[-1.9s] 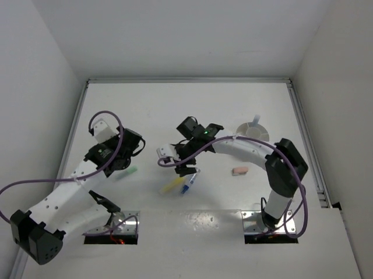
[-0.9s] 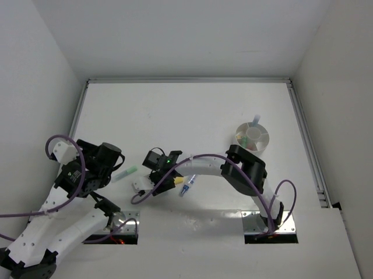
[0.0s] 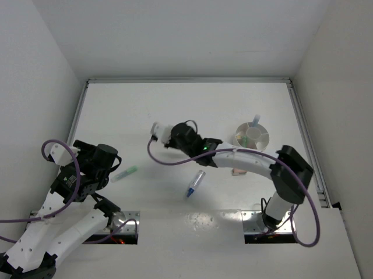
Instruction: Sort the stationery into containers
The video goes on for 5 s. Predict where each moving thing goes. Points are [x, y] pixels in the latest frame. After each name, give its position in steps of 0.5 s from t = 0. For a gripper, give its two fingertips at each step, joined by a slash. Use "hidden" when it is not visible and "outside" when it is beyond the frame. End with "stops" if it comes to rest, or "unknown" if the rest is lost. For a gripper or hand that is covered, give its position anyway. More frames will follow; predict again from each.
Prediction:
robot's left gripper: [85, 158]/[92, 145] [92, 153]/[101, 142] [98, 150]/[108, 139] [98, 149]/[108, 138] [98, 149]/[108, 138] [98, 149]/[109, 138] [98, 149]/[109, 139] [106, 145]/[108, 143] [96, 156]/[110, 141] [106, 165]/[110, 160] [96, 161]/[104, 145]
robot's right gripper: [175, 134]/[177, 132] [256, 93]/[259, 93] [280, 106]/[283, 108] [271, 112]/[274, 113] [270, 109]/[272, 110] [266, 113]/[269, 114] [262, 113]/[270, 116] [261, 99]/[269, 100] [165, 148]/[165, 137] [140, 156]/[139, 146] [140, 165]/[136, 155]

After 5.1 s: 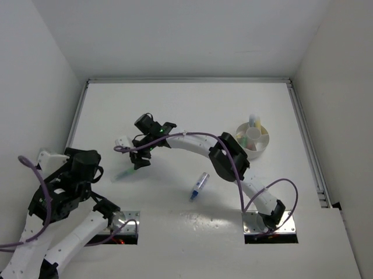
green highlighter: [124, 174] [124, 174] [124, 174] [124, 174] [131, 169] [144, 160] hidden hidden hidden [262, 122] [263, 123]
robot's left gripper: [90, 161]/[95, 150] [86, 166]/[92, 155] [86, 168]/[92, 157] [86, 167]/[92, 157] [86, 167]/[92, 157] [83, 165]/[90, 154] [88, 157]/[95, 147] [101, 149]/[109, 141] [103, 149]/[112, 142] stops
robot's right gripper: [135, 168]/[131, 158] [124, 178]/[119, 168] [123, 181]/[119, 171] [127, 182]/[123, 175] [129, 180]/[128, 177] [144, 158]/[143, 155] [184, 95]/[186, 91] [257, 90]/[259, 87] [272, 116]/[272, 113] [273, 122]/[272, 119] [271, 126]/[271, 123]

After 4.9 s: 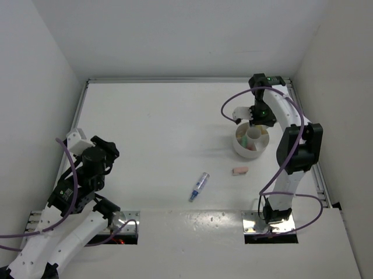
green highlighter: [263, 123] [263, 123] [264, 123] [263, 124] [263, 124] [267, 128] [276, 127] [280, 125] [281, 125] [281, 125] hidden
robot's left gripper: [104, 149]/[113, 142] [104, 150]/[113, 143] [104, 150]/[113, 143] [104, 149]/[113, 143] [104, 149]/[113, 143] [104, 149]/[113, 143] [104, 150]/[113, 143] [104, 150]/[114, 143] [107, 148]/[120, 141] stops
robot's right gripper: [271, 125]/[271, 122] [270, 125]/[269, 122] [269, 127]/[268, 124] [268, 129]/[267, 126] [267, 130]/[265, 126] [267, 128]/[265, 121] [267, 125]/[266, 120] [282, 113]/[286, 106] [274, 126]/[281, 120] [272, 118]/[281, 112] [272, 123]/[279, 117]

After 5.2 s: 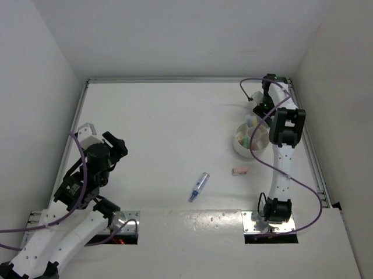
green highlighter: hidden hidden hidden hidden [278, 118] [282, 102] [263, 109] [260, 119] [258, 124] stops
robot's left gripper: [109, 147]/[123, 140] [109, 147]/[123, 140] [109, 148]/[123, 140] [109, 148]/[123, 140] [109, 148]/[123, 140] [109, 147]/[123, 140] [108, 147]/[122, 140] [108, 147]/[122, 140] [109, 147]/[123, 140] [133, 142]/[133, 142] [185, 166]/[197, 172]
robot's right gripper: [272, 126]/[279, 120] [274, 129]/[280, 122] [272, 137]/[277, 132] [273, 137]/[275, 135] [276, 116]/[279, 115] [280, 85]/[284, 84] [262, 100]/[266, 99] [260, 109]/[263, 108] [255, 121]/[262, 119] [264, 108]/[264, 108] [250, 167]/[255, 152]

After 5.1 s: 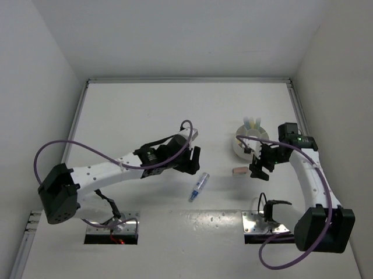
pink eraser: [240, 171] [240, 171] [240, 171] [240, 171] [239, 170] hidden hidden [267, 142] [267, 142] [265, 142] [263, 143]
robot's left gripper: [186, 161]/[199, 167] [183, 162]/[196, 166] [181, 163]/[194, 167] [179, 162]/[192, 166] [178, 161]/[192, 165] [176, 160]/[189, 164] stops
robot's right gripper: [250, 175]/[252, 159] [243, 171]/[240, 155] [239, 174]/[234, 159] [239, 175]/[236, 165] [238, 172]/[238, 168] [227, 145]/[227, 141] [258, 126]/[263, 124] [270, 137]/[274, 137] [267, 136]/[271, 137] [265, 137]/[269, 138] [263, 139]/[268, 140]

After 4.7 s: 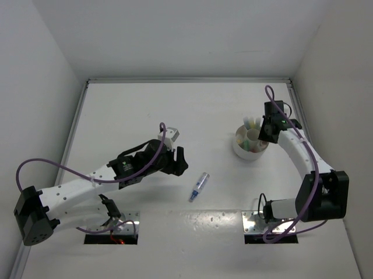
clear glue bottle with blue cap: [199, 187] [199, 187] [199, 187] [199, 187] hidden hidden hidden [221, 171] [243, 141] [246, 139] [251, 130]
robot's left gripper: [174, 160]/[187, 164] [175, 160]/[188, 165] [185, 170]/[187, 171] [190, 176]/[202, 183] [189, 193]/[201, 201] [192, 193]/[199, 197] [193, 193]/[197, 195] [215, 159]/[219, 160] [231, 144]/[235, 145] [237, 140]/[240, 141] [243, 133]/[246, 133]
robot's right gripper: [264, 138]/[268, 139] [262, 139]/[270, 141] [269, 131]/[270, 131] [264, 137]/[279, 137] [264, 135]/[282, 135] [264, 135]/[282, 135] [264, 135]/[282, 135] [279, 134]/[281, 134] [286, 133]/[288, 134] stops

